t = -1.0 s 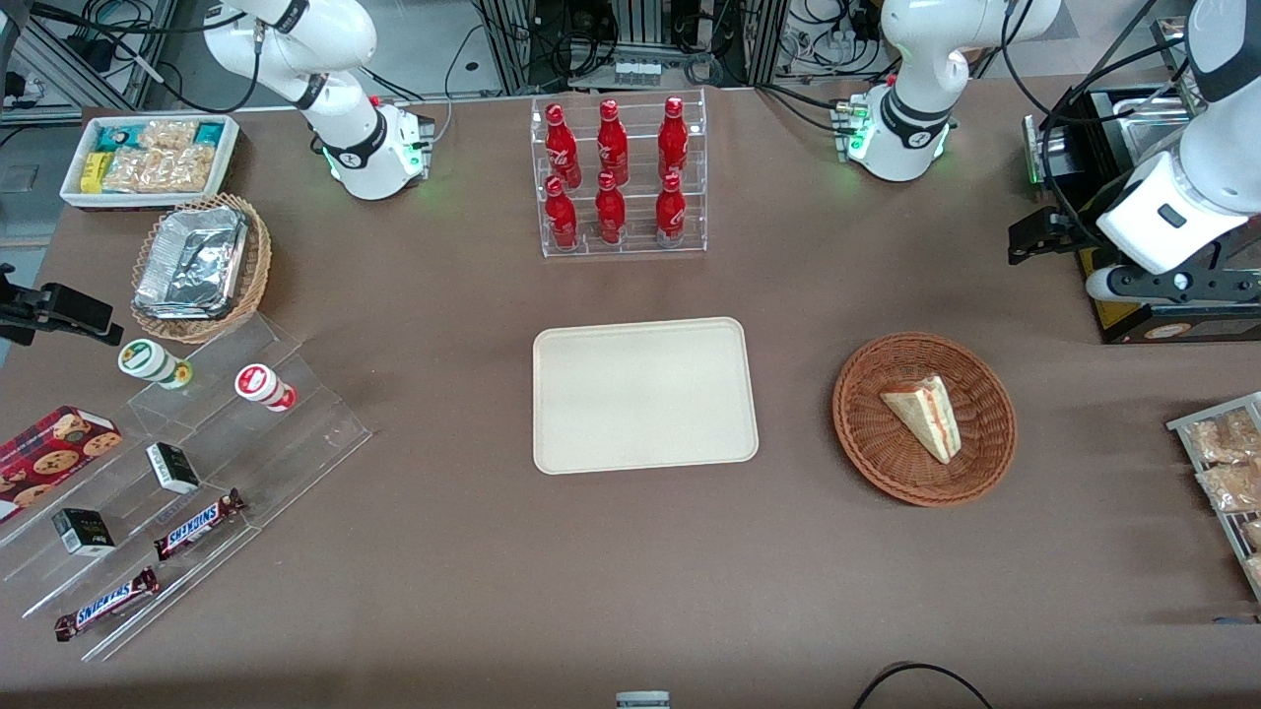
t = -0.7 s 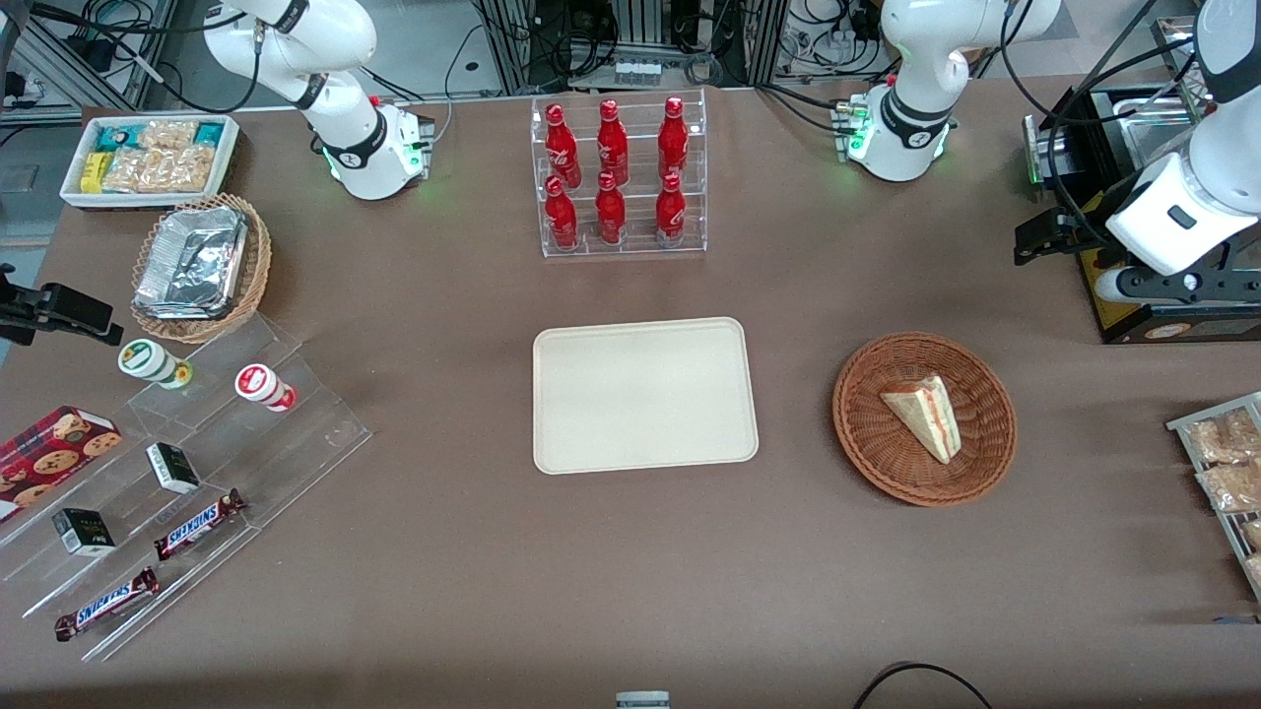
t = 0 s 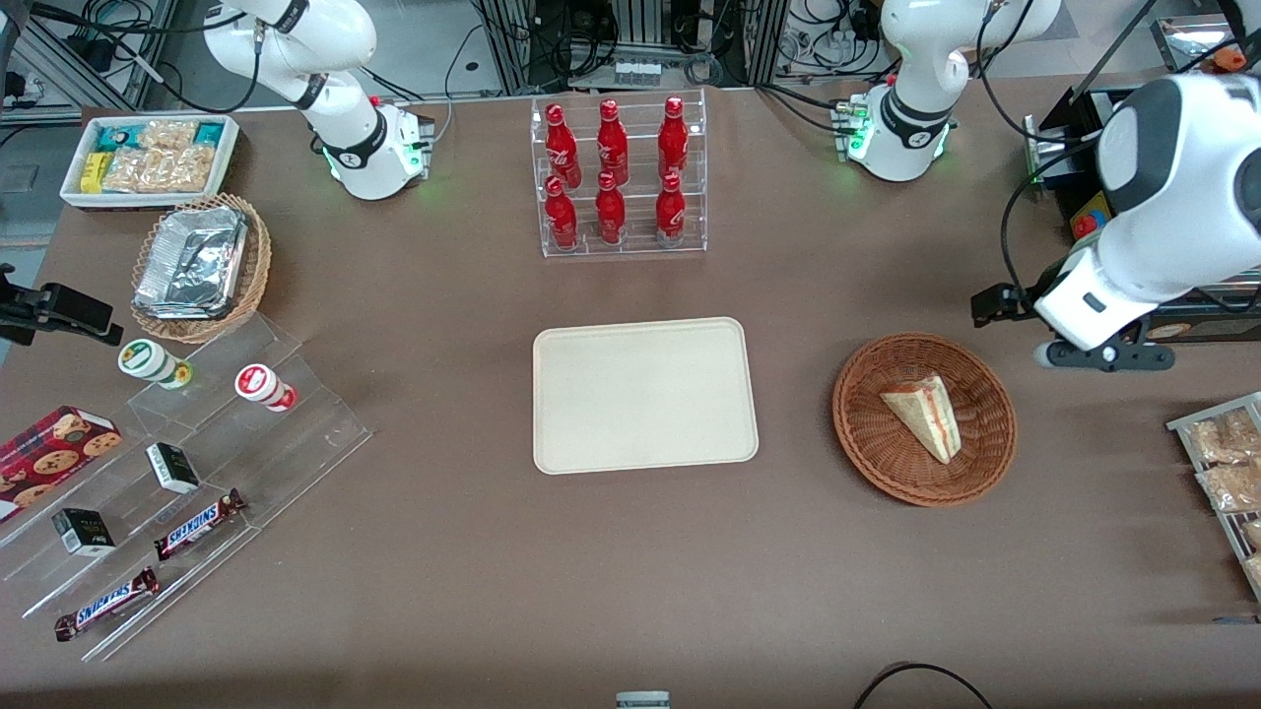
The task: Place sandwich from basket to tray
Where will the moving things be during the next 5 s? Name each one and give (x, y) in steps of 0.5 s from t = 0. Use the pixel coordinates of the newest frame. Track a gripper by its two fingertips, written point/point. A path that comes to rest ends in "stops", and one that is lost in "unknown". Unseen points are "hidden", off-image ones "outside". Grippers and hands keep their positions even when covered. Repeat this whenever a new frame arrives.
triangular sandwich: (926, 416) (926, 416) (926, 416) (926, 416) (926, 416) (926, 416) (926, 416) (927, 409) (896, 402) (765, 387) (679, 392)
gripper: (979, 320)/(1047, 323) (951, 360)/(1013, 358) (930, 389)/(981, 368) (915, 399)/(957, 368) (913, 403)/(952, 370) (908, 413)/(944, 380) (909, 408)/(933, 385) (921, 391)/(929, 384) (893, 379)/(902, 374) (760, 355)/(770, 353) (667, 360)/(676, 360)

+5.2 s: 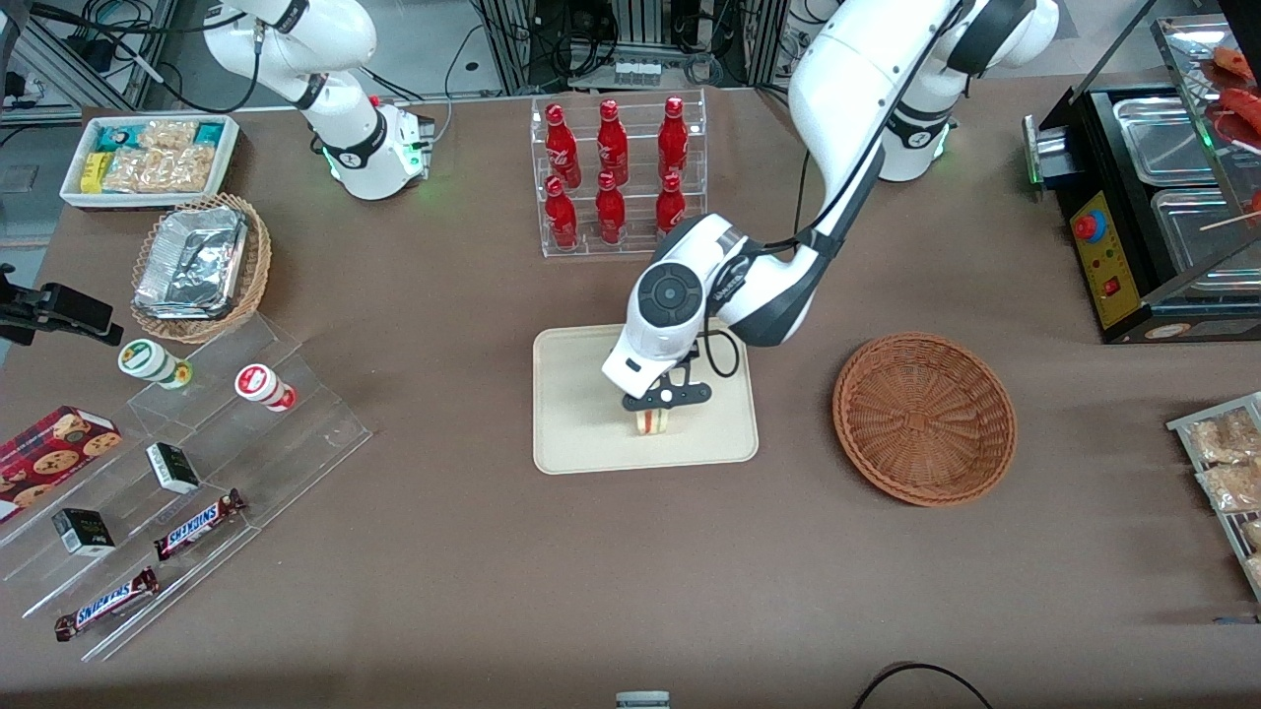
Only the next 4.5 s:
gripper: (648, 367)/(657, 366) (639, 373)/(648, 371) (645, 379)/(653, 377) (637, 381)/(658, 376) (618, 380)/(670, 367) (614, 366)/(670, 352) (668, 377)/(725, 356) (791, 387)/(854, 370) (905, 352)/(974, 355) (956, 323)/(1029, 330)

